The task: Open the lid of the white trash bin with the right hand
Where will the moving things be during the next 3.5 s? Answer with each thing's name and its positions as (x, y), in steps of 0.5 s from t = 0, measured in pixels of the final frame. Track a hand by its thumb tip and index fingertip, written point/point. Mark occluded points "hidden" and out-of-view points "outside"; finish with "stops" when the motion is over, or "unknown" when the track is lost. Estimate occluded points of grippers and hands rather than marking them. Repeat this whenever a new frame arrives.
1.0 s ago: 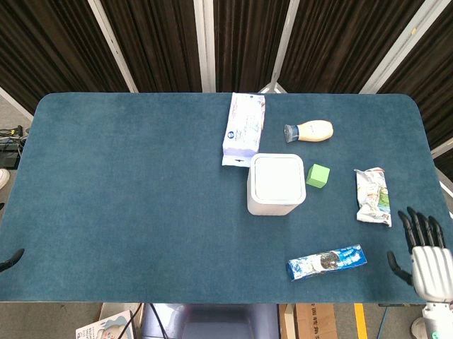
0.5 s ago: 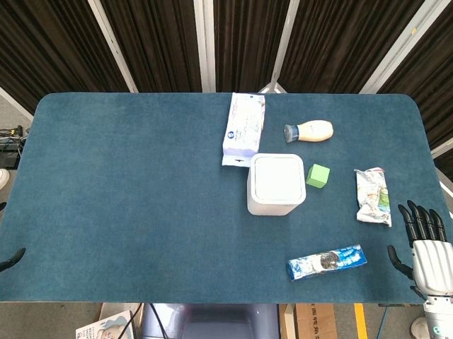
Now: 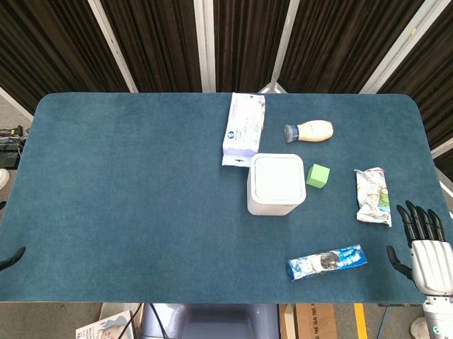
white trash bin lid: (277, 179) (277, 179) (277, 179) (277, 179) (277, 179) (277, 179) (279, 173) (280, 160)
right hand: (389, 247)/(398, 206) (357, 233)/(356, 193) (330, 219)/(316, 182) (314, 217)/(295, 183) (307, 221)/(289, 193) (306, 222)/(289, 196) (309, 218)/(295, 185) (338, 226)/(336, 185)

